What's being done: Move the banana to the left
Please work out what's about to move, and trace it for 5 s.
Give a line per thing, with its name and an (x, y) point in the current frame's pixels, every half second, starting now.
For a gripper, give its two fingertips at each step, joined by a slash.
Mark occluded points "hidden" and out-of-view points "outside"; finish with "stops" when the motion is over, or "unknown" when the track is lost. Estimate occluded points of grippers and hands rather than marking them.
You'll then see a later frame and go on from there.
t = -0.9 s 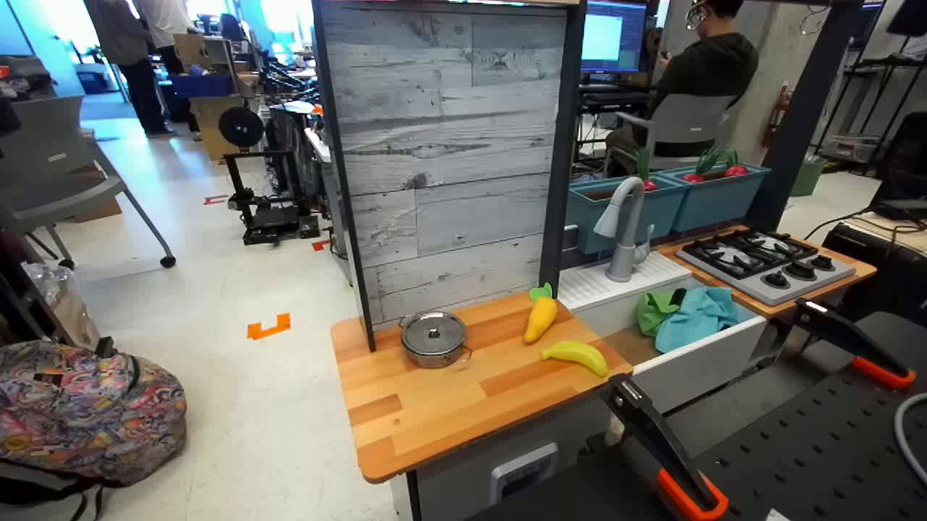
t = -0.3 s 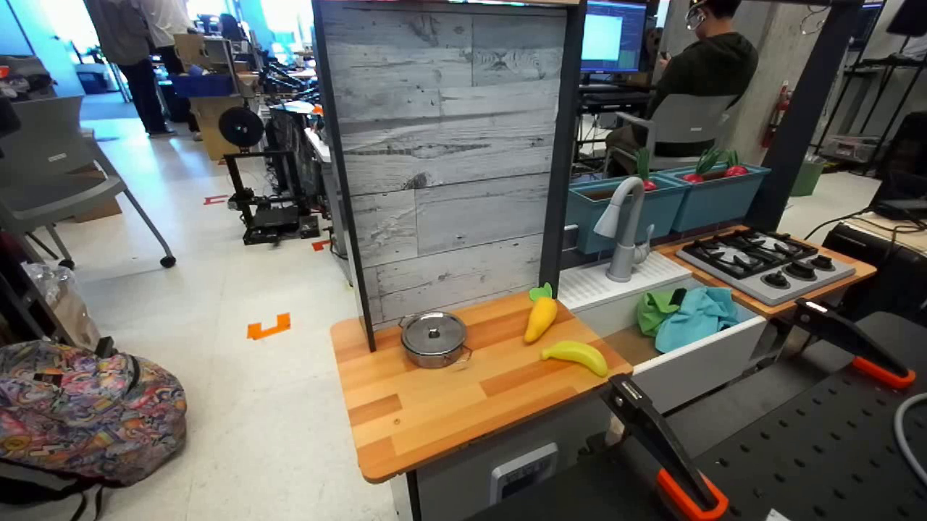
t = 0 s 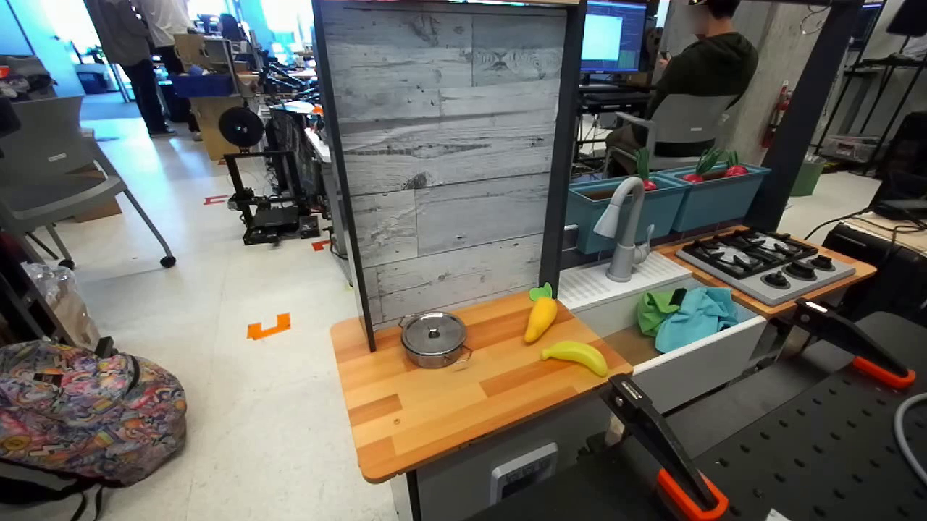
gripper: outside/(909, 33) outside/(909, 33) outside/(909, 33) outside/(909, 33) (905, 44)/(878, 50) (770, 116)/(734, 134) (689, 208)/(655, 233) (645, 273)/(616, 301) (605, 317)/(582, 349) (587, 342)/(571, 371) (576, 346)/(571, 356)

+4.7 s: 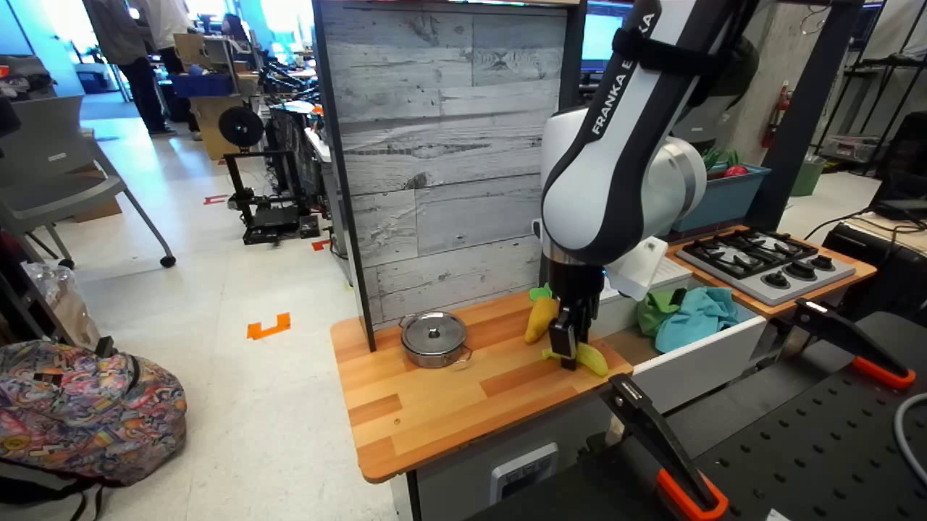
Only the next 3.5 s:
yellow toy banana: (578, 356) (568, 337) (559, 317) (536, 316) (516, 334) (513, 362) (519, 373) (522, 379)
gripper: (581, 346)/(570, 366) (575, 337)/(570, 347) (567, 312)/(563, 323) (527, 307)/(524, 320) (510, 329)/(507, 342) (508, 359)/(507, 374) (509, 360)/(508, 378) (507, 339)/(505, 381)

